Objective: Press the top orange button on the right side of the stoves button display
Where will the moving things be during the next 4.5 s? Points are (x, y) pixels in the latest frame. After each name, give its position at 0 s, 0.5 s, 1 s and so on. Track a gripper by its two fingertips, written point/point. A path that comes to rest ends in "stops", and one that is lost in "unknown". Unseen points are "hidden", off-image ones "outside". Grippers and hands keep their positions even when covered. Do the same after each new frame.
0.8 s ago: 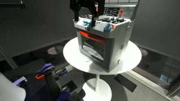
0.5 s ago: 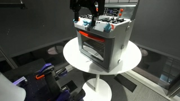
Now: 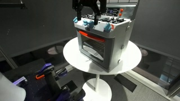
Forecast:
black robot gripper: (79, 20)/(96, 25) (91, 15)/(108, 16) (103, 13)/(119, 13) (112, 12)/(127, 10) (117, 12)/(133, 8) (119, 12)/(135, 7) (120, 11)/(135, 7) (121, 11)/(136, 7) (121, 11)/(136, 6) (115, 9)/(131, 5)

